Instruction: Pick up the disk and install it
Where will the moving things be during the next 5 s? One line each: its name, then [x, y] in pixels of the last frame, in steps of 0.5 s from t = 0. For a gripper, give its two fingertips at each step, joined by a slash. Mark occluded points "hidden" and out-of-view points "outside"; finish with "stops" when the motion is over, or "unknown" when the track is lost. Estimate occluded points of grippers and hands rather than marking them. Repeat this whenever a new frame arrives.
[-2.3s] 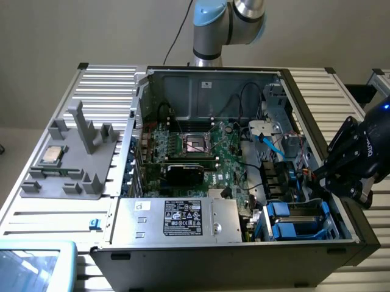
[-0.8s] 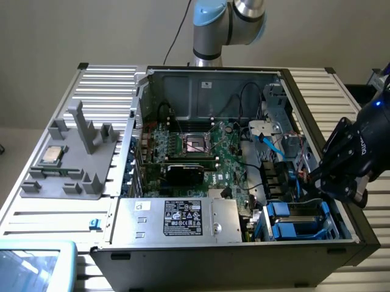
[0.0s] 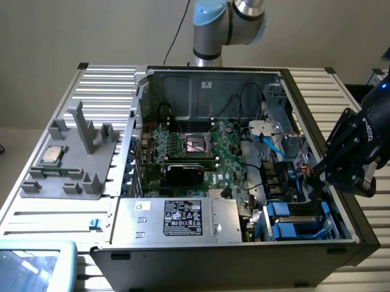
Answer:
red and black power cable: [307, 173] [307, 174] [307, 175] [308, 178] [308, 182] [306, 184] [306, 187] [308, 190] [307, 188] stops
black two-finger gripper: [308, 174]/[308, 182] [308, 175]/[308, 183] [308, 176]/[308, 184] [308, 180]/[309, 188] [309, 185]/[310, 193] [307, 187]/[308, 195] [308, 190]/[309, 199] [310, 194]/[311, 202] [311, 195]/[313, 206] [311, 194]/[313, 209] [312, 192]/[314, 212]

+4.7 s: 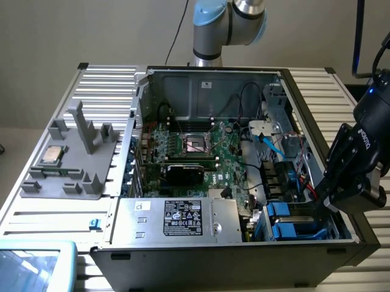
red and black power cable: [308, 187] [309, 185] [309, 184] [310, 183] [311, 181] stops
black two-finger gripper: [311, 193]/[313, 210] [313, 191]/[314, 213] [314, 189]/[315, 215] [314, 187]/[316, 216] [315, 184]/[316, 218] [315, 183]/[316, 218] [315, 181]/[316, 215] [316, 177]/[317, 211] [318, 171]/[320, 204] [322, 165]/[324, 197] [325, 158]/[328, 189]

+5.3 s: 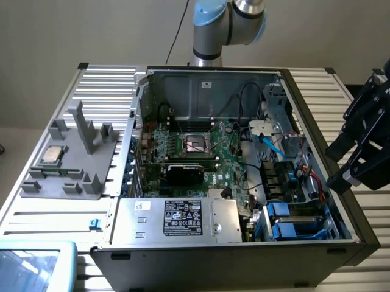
black two-finger gripper: [327, 153]/[330, 185] [327, 153]/[330, 185] [327, 153]/[330, 185] [328, 156]/[330, 189] [329, 163]/[331, 198] [330, 167]/[330, 203] [330, 167]/[330, 204] [330, 168]/[333, 205] [331, 168]/[335, 206] [331, 169]/[338, 207] [331, 170]/[341, 209]

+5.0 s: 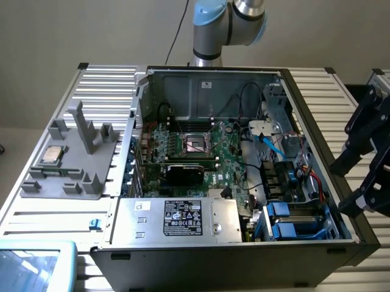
black two-finger gripper: [331, 170]/[341, 209] [331, 171]/[344, 212] [330, 173]/[347, 216] [330, 175]/[351, 219] [329, 177]/[353, 220] [327, 174]/[352, 218] [325, 170]/[350, 214] [323, 165]/[346, 208] [321, 161]/[344, 204] [322, 162]/[345, 205] [322, 162]/[346, 207]

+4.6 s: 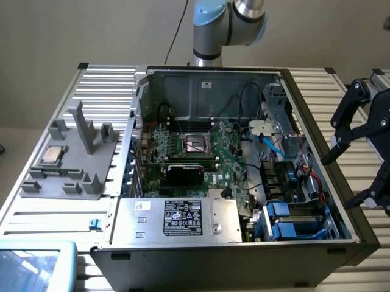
black two-finger gripper: [322, 162]/[346, 206] [323, 162]/[346, 207] [324, 162]/[346, 208] [325, 162]/[346, 209] [327, 162]/[346, 211] [328, 163]/[345, 214] [327, 166]/[345, 220] [325, 169]/[342, 222] [323, 172]/[338, 220] [321, 176]/[333, 217] [318, 181]/[329, 218]

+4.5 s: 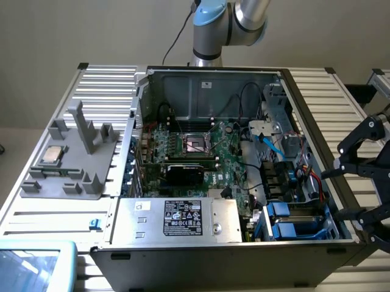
black two-finger gripper: [321, 176]/[333, 217] [318, 181]/[329, 218] [315, 187]/[325, 219] [312, 192]/[321, 220] [310, 197]/[317, 221] [309, 198]/[316, 221] [309, 198]/[317, 220] [310, 198]/[317, 219] stops

